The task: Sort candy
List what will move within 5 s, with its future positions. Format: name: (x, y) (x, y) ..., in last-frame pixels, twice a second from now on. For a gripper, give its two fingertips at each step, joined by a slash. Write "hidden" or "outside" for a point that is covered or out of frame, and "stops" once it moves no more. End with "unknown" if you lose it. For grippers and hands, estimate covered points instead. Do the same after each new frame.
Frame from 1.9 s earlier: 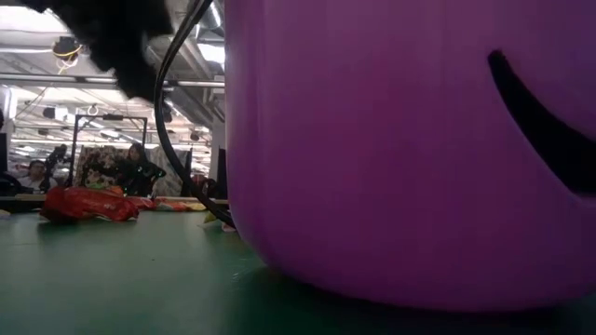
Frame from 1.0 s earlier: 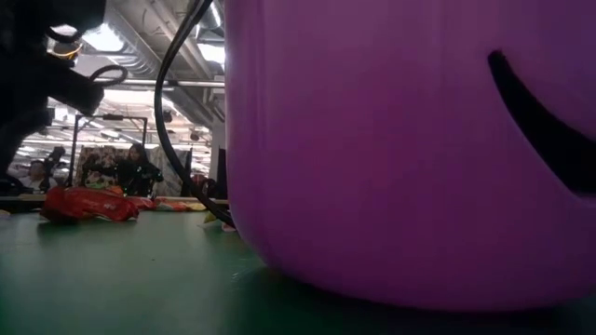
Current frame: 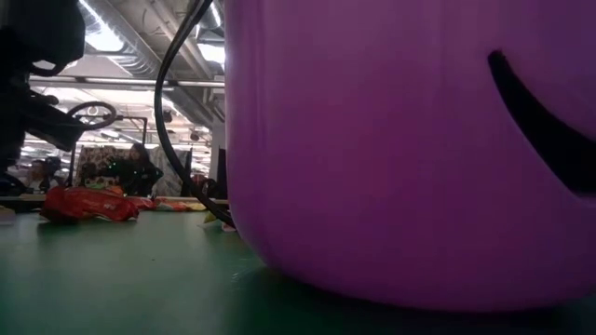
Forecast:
small yellow candy packet: (6, 215) (14, 179) hidden hidden hidden hidden hidden hidden hidden hidden hidden
robot's left gripper: outside outside outside outside outside outside outside outside outside outside (276, 1)/outside
robot's right gripper: (494, 72)/(494, 93) (490, 71)/(492, 93) (479, 68)/(484, 89) (473, 64)/(483, 87) (470, 61)/(480, 85) (471, 64)/(481, 86) (471, 64)/(481, 86) (472, 64)/(482, 87) (470, 54)/(476, 78) (469, 53)/(473, 76) (470, 75)/(476, 97)

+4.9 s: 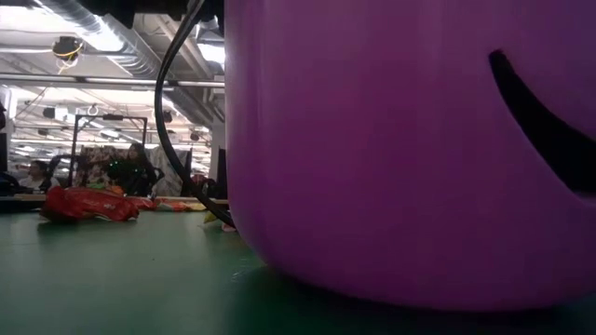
robot's left gripper: (276, 1)/outside (276, 6)/outside (276, 5)/outside (276, 9)/outside (276, 17)/outside (273, 26)/outside (272, 28)/(265, 2) (272, 27)/outside (272, 27)/outside (270, 21)/outside (270, 22)/outside
robot's right gripper: (471, 77)/(477, 99) (469, 74)/(475, 96) (470, 71)/(476, 95) (469, 70)/(476, 95) (491, 71)/(494, 97) outside outside outside outside outside outside

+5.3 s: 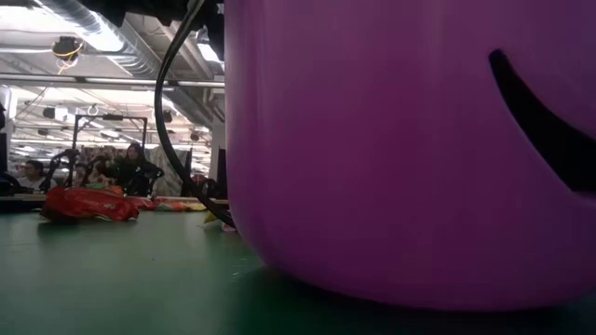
robot's left gripper: (270, 22)/outside (268, 20)/outside (268, 22)/outside (267, 25)/outside (267, 24)/outside (266, 20)/outside (266, 20)/outside (268, 15)/outside (260, 32)/(248, 2) (224, 90)/(213, 64) (223, 113)/(211, 94)
robot's right gripper: outside outside outside outside outside outside outside (535, 84)/(536, 84) outside outside outside

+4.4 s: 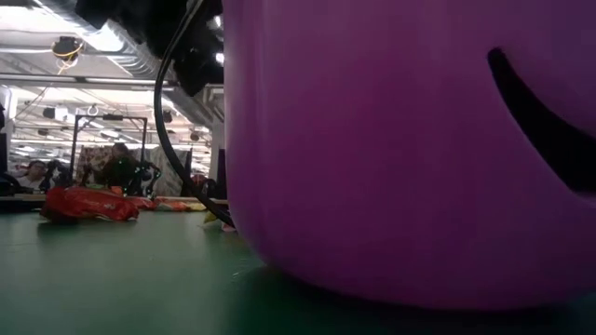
yellow and pink candy packet: (222, 221) (223, 222) (224, 222) (224, 218) (220, 198) hidden hidden hidden hidden hidden hidden
robot's left gripper: (231, 80)/(220, 52) (222, 104)/(209, 81) (218, 181)/(194, 185) (234, 208)/(212, 223) (217, 202)/(216, 202) (232, 23)/(232, 23) outside outside outside outside (275, 1)/outside
robot's right gripper: outside outside outside outside outside outside/(411, 10) (402, 51)/(411, 68) (401, 51)/(411, 68) (405, 44)/(413, 62) outside/(422, 9) (434, 15)/(438, 38)

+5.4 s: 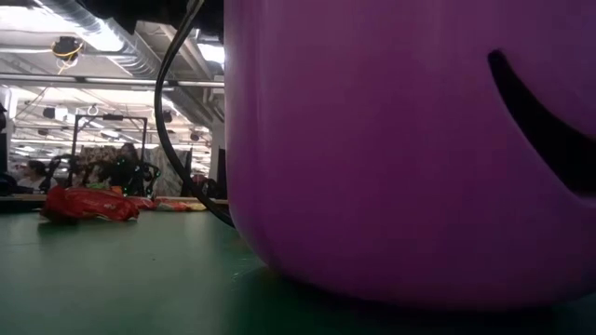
robot's left gripper: (274, 21)/(269, 9) (270, 25)/(264, 12) (245, 26)/(241, 13) (239, 41)/(234, 29) (237, 58)/(235, 46) (237, 65)/(233, 53) (234, 75)/(229, 63) (228, 93)/(222, 82) (225, 95)/(218, 83) (223, 97)/(216, 85) (225, 100)/(220, 89)
robot's right gripper: (441, 24)/(444, 46) (449, 27)/(451, 51) (448, 13)/(449, 39) (451, 13)/(449, 44) (463, 22)/(459, 53) (555, 108)/(549, 133) outside outside outside outside outside/(594, 169)

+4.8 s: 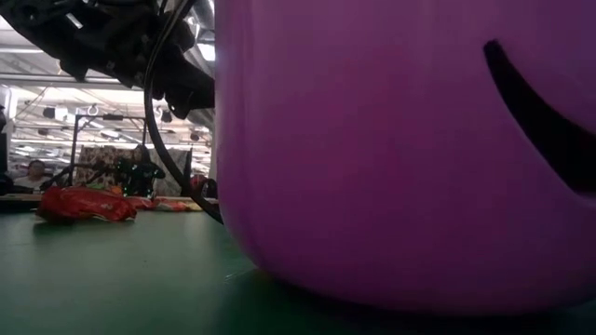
robot's left gripper: (225, 99)/(219, 88) (234, 83)/(231, 72) (235, 79)/(232, 67) (236, 72)/(233, 59) (237, 67)/(233, 53) (237, 63)/(233, 49) (239, 49)/(236, 36) (240, 43)/(238, 29) (239, 31)/(237, 17) (242, 35)/(243, 22) (223, 97)/(228, 90)
robot's right gripper: outside (510, 97)/(512, 101) (468, 22)/(472, 27) (416, 42)/(420, 46) (437, 95)/(442, 97) (454, 108)/(473, 111) (445, 90)/(464, 99) (432, 71)/(446, 86) (424, 30)/(433, 49) (423, 32)/(429, 51) (414, 21)/(418, 41)

